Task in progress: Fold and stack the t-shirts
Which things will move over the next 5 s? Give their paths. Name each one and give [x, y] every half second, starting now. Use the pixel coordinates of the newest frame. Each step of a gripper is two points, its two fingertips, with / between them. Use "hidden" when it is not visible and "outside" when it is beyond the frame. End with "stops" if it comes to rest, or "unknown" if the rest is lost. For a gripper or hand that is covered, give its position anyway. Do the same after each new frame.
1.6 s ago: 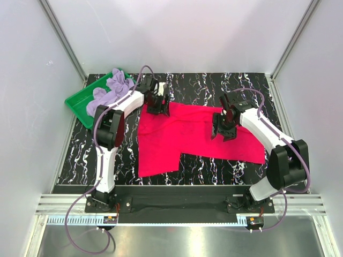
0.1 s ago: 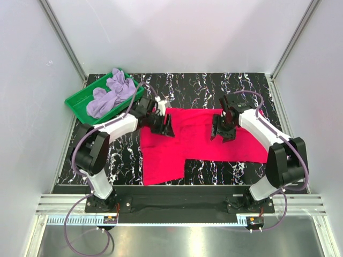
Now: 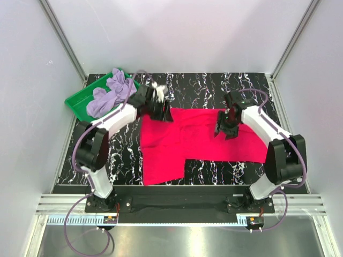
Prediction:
robot's left gripper: [166, 120]/[173, 121] [159, 119]/[167, 118] [157, 122]/[165, 122] stops
robot's right gripper: [216, 136]/[225, 139] [252, 115]/[257, 120] [262, 108]/[268, 111] [259, 115]/[265, 118] [260, 114]/[266, 118] [261, 114]/[265, 117] [261, 115]/[264, 117] [261, 115]/[263, 117] [261, 116]/[262, 116] [265, 111]/[265, 111] [263, 107]/[266, 108]

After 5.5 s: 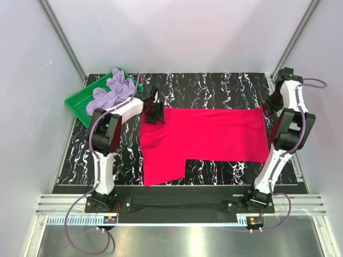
robot's right gripper: [265, 112]/[269, 116] [259, 116]/[261, 122] [257, 121]/[258, 127] [258, 123]/[258, 123] [262, 122]/[262, 122] [263, 128]/[263, 128] [265, 121]/[265, 121] [264, 124]/[265, 124] [267, 129]/[267, 129] [265, 129]/[268, 133] [268, 117]/[269, 119]

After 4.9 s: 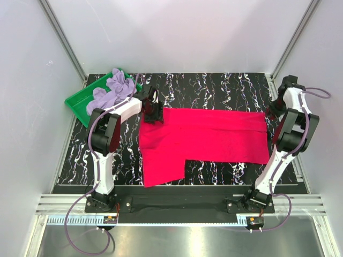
red t-shirt: [197, 141] [197, 141] [201, 136] [202, 136] [202, 137] [202, 137] [202, 137] [202, 136] [204, 135] [206, 133] [207, 133]
robot's left gripper: [154, 123]/[163, 123] [154, 123]/[163, 123] [156, 120]/[167, 119] [144, 120]/[158, 119] [140, 167]/[150, 165] [151, 179]/[160, 175] [150, 181]/[159, 178] [153, 180]/[158, 178] [158, 162]/[158, 162] [162, 153]/[162, 153] [156, 144]/[156, 144]
robot's right gripper: [269, 117]/[271, 120] [259, 118]/[261, 119] [261, 109]/[263, 112] [261, 112]/[273, 122] [223, 127]/[239, 134] [224, 137]/[240, 144] [224, 139]/[240, 146] [224, 141]/[241, 147] [226, 140]/[240, 147] [259, 146]/[266, 156] [265, 154]/[271, 164]

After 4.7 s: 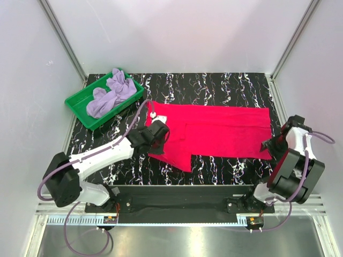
red t-shirt: [206, 133] [207, 132] [208, 132] [210, 131] [212, 128] [212, 124] [212, 122] stops
robot's left gripper: [160, 150]/[160, 150] [157, 143]/[157, 143] [157, 143]/[157, 143] [161, 129]/[161, 129] [163, 111]/[163, 111] [159, 103]/[159, 103] [156, 100]/[156, 100] [155, 100]/[155, 100] [157, 97]/[157, 97] [151, 93]/[166, 92] [140, 117]/[153, 116]
robot's right gripper: [261, 152]/[267, 162] [267, 155]/[272, 165] [269, 153]/[274, 163] [272, 156]/[272, 156] [275, 150]/[275, 150] [278, 138]/[278, 138] [274, 130]/[274, 130] [272, 127]/[274, 128] [272, 116]/[281, 124] [251, 108]/[261, 115] [202, 102]/[210, 107]

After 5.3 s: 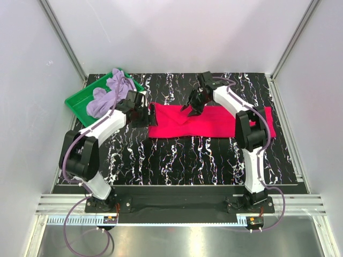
robot's left gripper: [144, 126]/[157, 125] [149, 129]/[158, 127] [150, 131]/[157, 130] [150, 134]/[157, 133] [150, 136]/[157, 134] [149, 136]/[157, 135] [145, 132]/[154, 130] [150, 130]/[157, 128] [152, 135]/[152, 135] [145, 137]/[147, 136] [140, 127]/[148, 126]
robot's right gripper: [181, 111]/[188, 116] [180, 116]/[184, 119] [182, 123]/[187, 126] [181, 121]/[186, 124] [179, 119]/[183, 122] [194, 97]/[198, 101] [203, 116]/[209, 119] [218, 126]/[224, 129] [232, 131]/[236, 132] [246, 136]/[250, 138] [248, 139]/[251, 141]

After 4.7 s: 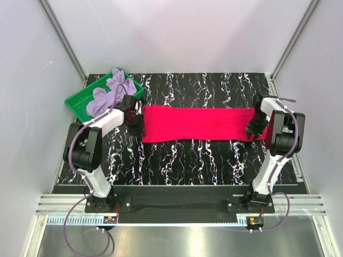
robot's left gripper: [141, 136]/[146, 135] [149, 126]/[155, 124] [148, 143]/[153, 141] [142, 135]/[149, 134] [144, 133]/[152, 132] [145, 133]/[153, 131] [156, 133]/[170, 129] [153, 129]/[168, 119] [155, 120]/[157, 119] [147, 118]/[147, 118] [141, 113]/[141, 113]
robot's right gripper: [249, 140]/[253, 141] [238, 131]/[242, 133] [227, 141]/[231, 143] [209, 128]/[214, 130] [180, 140]/[184, 141] [189, 139]/[194, 140] [232, 129]/[239, 132] [222, 131]/[231, 133] [220, 138]/[229, 140] [221, 135]/[230, 137] [221, 140]/[230, 142]

